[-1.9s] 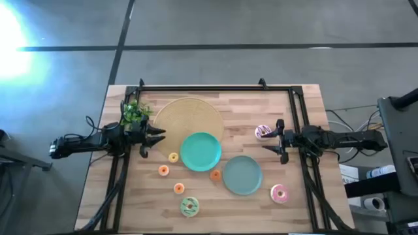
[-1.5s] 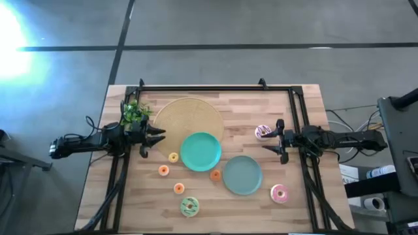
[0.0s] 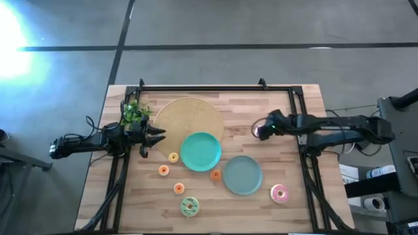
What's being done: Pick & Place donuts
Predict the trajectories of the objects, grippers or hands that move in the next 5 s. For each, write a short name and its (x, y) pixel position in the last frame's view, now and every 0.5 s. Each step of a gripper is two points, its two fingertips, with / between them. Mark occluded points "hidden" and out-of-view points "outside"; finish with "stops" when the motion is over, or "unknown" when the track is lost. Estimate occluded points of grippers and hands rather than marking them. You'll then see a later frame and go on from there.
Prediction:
white donut with dark stripes: (263, 133) (259, 135) (256, 138) (249, 166) (244, 178) stops
robot's left gripper: (166, 133)/(166, 137) (166, 133)/(166, 137) (166, 133)/(166, 137) (166, 133)/(166, 137) (166, 137)/(165, 137) (165, 130)/(164, 129) (161, 129)/(161, 130) (163, 137)/(165, 140) (158, 133)/(160, 136) (158, 131)/(159, 134) (156, 133)/(159, 138)
robot's right gripper: (264, 129)/(270, 127) (264, 133)/(269, 131) (260, 135)/(261, 134) (248, 169)/(249, 168) (245, 180)/(248, 176) (245, 170)/(250, 159) (249, 165)/(254, 155) stops

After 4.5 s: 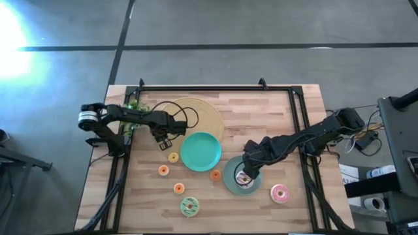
small blue donut: hidden hidden hidden hidden hidden (192, 140) hidden hidden hidden (191, 153) (192, 151)
robot's left gripper: (158, 131)/(159, 134) (156, 133)/(159, 138) (156, 135)/(159, 140) (158, 133)/(158, 134) (164, 130)/(164, 130) (191, 146)/(191, 146) (189, 148)/(189, 148) (189, 149)/(190, 152) (186, 149)/(188, 152) (169, 156)/(172, 159) (169, 153)/(172, 156)

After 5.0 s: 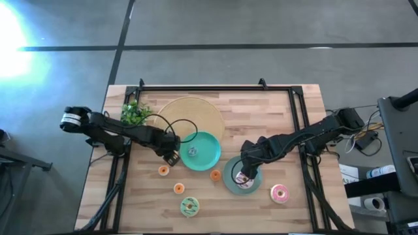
small yellow donut: (172, 156) (173, 155) hidden hidden hidden (200, 159) stops
robot's left gripper: (169, 153)/(172, 156) (171, 152)/(174, 154) (172, 154)/(174, 156) (184, 152)/(184, 152) (198, 156)/(198, 156) (196, 157)/(198, 159) (176, 156)/(178, 159) (163, 176)/(164, 181) (162, 174)/(163, 178) (165, 171)/(166, 175) (168, 171)/(168, 171)

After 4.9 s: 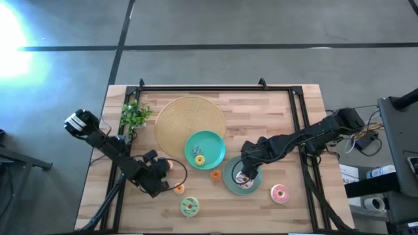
small orange donut with pink icing: (168, 165) (176, 168) (191, 156) (206, 155) (210, 154) (214, 152) (215, 153) (212, 158) (210, 157) hidden (211, 156)
robot's left gripper: (168, 170)/(168, 170) (174, 171)/(174, 171) (190, 159)/(190, 159) (205, 157)/(205, 157) (211, 157)/(211, 157) (212, 151)/(212, 153) (200, 150)/(202, 154) (191, 157)/(193, 161) (187, 157)/(190, 161) (181, 163)/(184, 167) (170, 176)/(173, 180)
robot's right gripper: (247, 164)/(251, 156) (235, 160)/(238, 151) (215, 157)/(214, 146) (214, 160)/(212, 149) (216, 159)/(214, 150) (215, 152)/(215, 151) (218, 149)/(218, 149) (214, 161)/(214, 161) (212, 162)/(213, 160) (215, 155)/(217, 149) (220, 150)/(221, 143)

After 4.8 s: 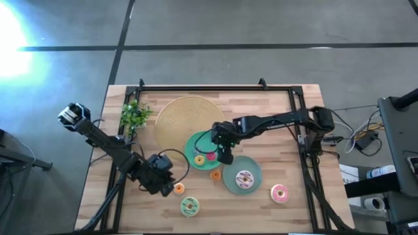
small orange donut with white icing: (179, 189) hidden hidden hidden hidden (182, 183) (194, 167) (201, 157) (205, 154) (209, 153) (212, 152)
robot's left gripper: (173, 176)/(175, 180) (174, 183)/(176, 188) (178, 189)/(178, 195) (179, 190)/(179, 195) (180, 191)/(180, 191) (182, 188)/(182, 188) (193, 169)/(193, 169) (199, 155)/(199, 155) (210, 159)/(210, 159) (211, 154)/(211, 154) (213, 154)/(213, 154)
robot's right gripper: (218, 151)/(219, 144) (224, 151)/(225, 144) (228, 152)/(229, 145) (227, 152)/(228, 145) (227, 151)/(228, 145) (218, 149)/(218, 142) (213, 155)/(210, 146) (212, 158)/(207, 145) (213, 158)/(209, 146) (215, 161)/(210, 150) (213, 157)/(211, 152)

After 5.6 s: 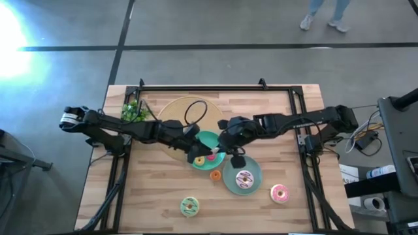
small orange donut with white icing: (215, 151) (218, 141) hidden hidden (217, 143) stops
robot's left gripper: (212, 151)/(212, 152) (195, 140)/(197, 142) (186, 146)/(188, 149) (185, 147)/(187, 149) (184, 151)/(186, 154) (191, 164)/(192, 167) (194, 158)/(195, 162) (195, 155)/(196, 158) stops
robot's right gripper: (215, 151)/(215, 151) (220, 144)/(220, 144) (218, 151)/(218, 151) (218, 150)/(220, 145) (218, 139)/(219, 132) (230, 146)/(231, 139) (243, 149)/(247, 143) (247, 139)/(250, 132) stops

